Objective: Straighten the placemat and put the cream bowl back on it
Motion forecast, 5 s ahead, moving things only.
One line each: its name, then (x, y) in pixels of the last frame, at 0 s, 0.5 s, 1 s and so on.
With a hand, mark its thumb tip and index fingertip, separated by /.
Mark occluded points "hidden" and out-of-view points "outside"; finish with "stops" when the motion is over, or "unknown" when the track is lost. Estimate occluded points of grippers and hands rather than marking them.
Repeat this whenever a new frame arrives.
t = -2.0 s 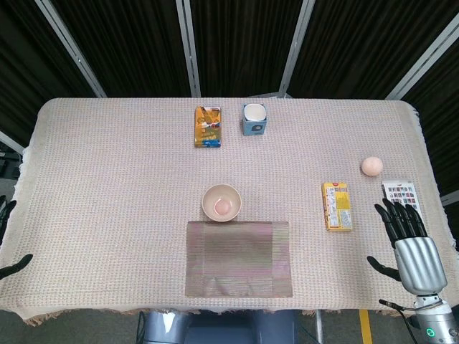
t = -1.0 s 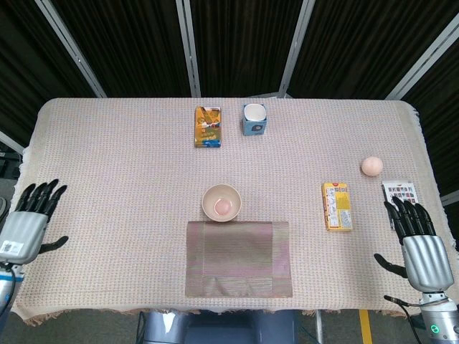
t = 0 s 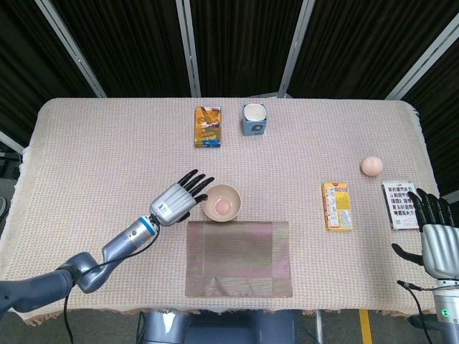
cream bowl: (222, 203) (222, 203) (211, 198) (176, 181) (101, 175) (90, 190) (90, 196) stops
left robot hand: (189, 214)/(207, 197) (203, 219)/(218, 206) (194, 209)/(204, 200) (158, 191)/(165, 181) (87, 188)/(90, 183) (82, 208)/(83, 189) (109, 215)/(112, 171) (164, 272)/(186, 251) (176, 285)/(189, 277) (179, 296)/(191, 290) (181, 296)/(194, 290)

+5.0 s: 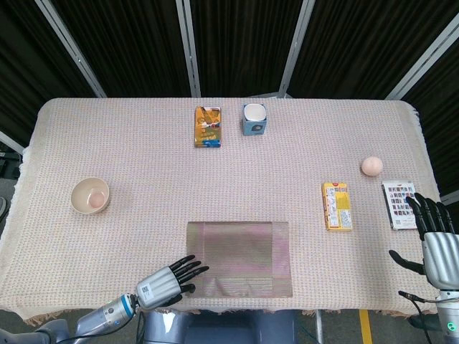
brown woven placemat: (239, 259) (240, 259) (240, 258) (241, 257) (241, 257) (241, 257) (242, 256) (242, 256) (241, 255) (236, 247) (224, 219)
left robot hand: (181, 296)/(194, 290) (188, 295)/(199, 290) (190, 294)/(202, 288) (193, 291)/(204, 285) (194, 290)/(204, 285) (196, 289)/(202, 285) (197, 285)/(200, 283) (198, 279)/(201, 277) (202, 234)/(205, 232) (180, 180)/(182, 177) (155, 172)/(158, 160)

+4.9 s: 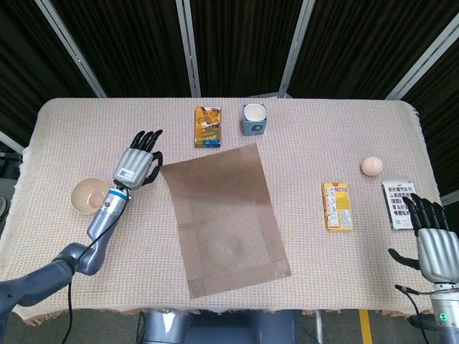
brown woven placemat: (225, 219) (219, 219) (219, 219) (219, 219) (219, 219) (219, 219) (218, 218) (218, 218) stops
left robot hand: (158, 168)/(160, 165) (136, 185)/(141, 145) (91, 188)/(85, 138) (37, 224)/(19, 169) (37, 226)/(17, 171) (39, 226)/(19, 171) (40, 226)/(21, 172) (41, 227)/(23, 173) (43, 228)/(26, 174) (44, 228)/(28, 175) (46, 229)/(30, 176)
right robot hand: (389, 249)/(403, 197) (380, 252)/(391, 199) (350, 256)/(346, 204) (313, 267)/(290, 224) (290, 275)/(262, 239) (282, 271)/(255, 235) (280, 268)/(254, 232) (279, 266)/(253, 232) (276, 260)/(253, 231) (275, 255)/(254, 233) (278, 252)/(266, 241)

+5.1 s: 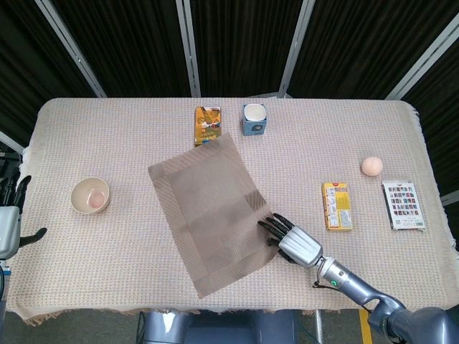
brown woven placemat: (216, 214) (223, 223) (243, 239) (260, 226) (265, 211) stops
left robot hand: (46, 229)/(31, 176) (48, 231)/(33, 178) (52, 231)/(38, 178) (52, 231)/(39, 178) (52, 231)/(40, 179) (82, 228)/(83, 178) (134, 225)/(152, 187) (164, 223)/(181, 204) (180, 227)/(199, 210) (185, 231)/(203, 216) (186, 232)/(203, 219)
right robot hand: (278, 252)/(268, 243) (282, 256)/(273, 247) (306, 262)/(298, 255) (320, 216)/(313, 209) (320, 176)/(298, 156) (354, 185)/(343, 146) (374, 224)/(383, 174) (380, 243)/(396, 192) (382, 242)/(401, 190) stops

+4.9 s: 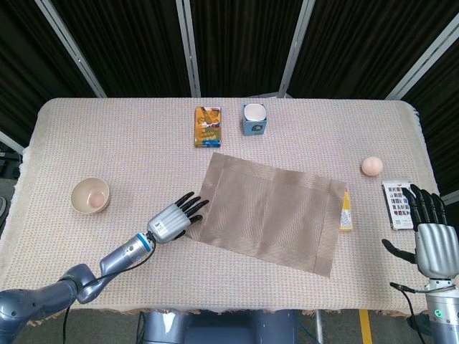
brown woven placemat: (265, 214) (269, 214) (270, 214) (264, 218) (244, 227) (221, 239) stops
left robot hand: (185, 231)/(202, 218) (191, 235)/(209, 221) (195, 236)/(212, 225) (196, 237)/(206, 230) (183, 246)/(190, 242) (164, 263)/(170, 259) (154, 260)/(161, 251) (125, 245)/(135, 212) (85, 225)/(91, 177) (75, 224)/(80, 188) (84, 214)/(85, 206)
right robot hand: (382, 240)/(402, 188) (383, 240)/(403, 188) (383, 240)/(404, 188) (381, 242)/(402, 189) (380, 243)/(402, 190) (379, 245)/(401, 192) (378, 246)/(399, 192) (376, 248)/(396, 193) (374, 249)/(393, 194) stops

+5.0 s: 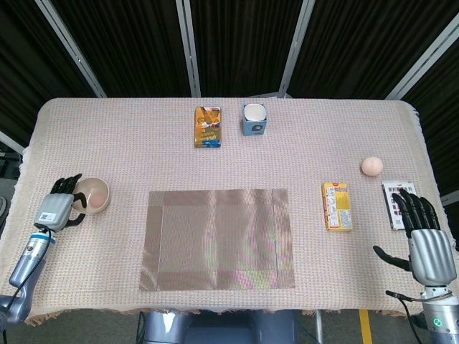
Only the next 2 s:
cream bowl: (90, 196) (107, 197) (157, 215) (197, 229) (208, 234)
left robot hand: (84, 214)/(85, 206) (100, 218)/(102, 210) (144, 232)/(148, 226) (182, 243)/(185, 238) (185, 243)/(202, 218)
right robot hand: (374, 247)/(392, 193) (375, 246)/(394, 193) (377, 245)/(398, 192) (380, 245)/(403, 191) (382, 244)/(405, 191)

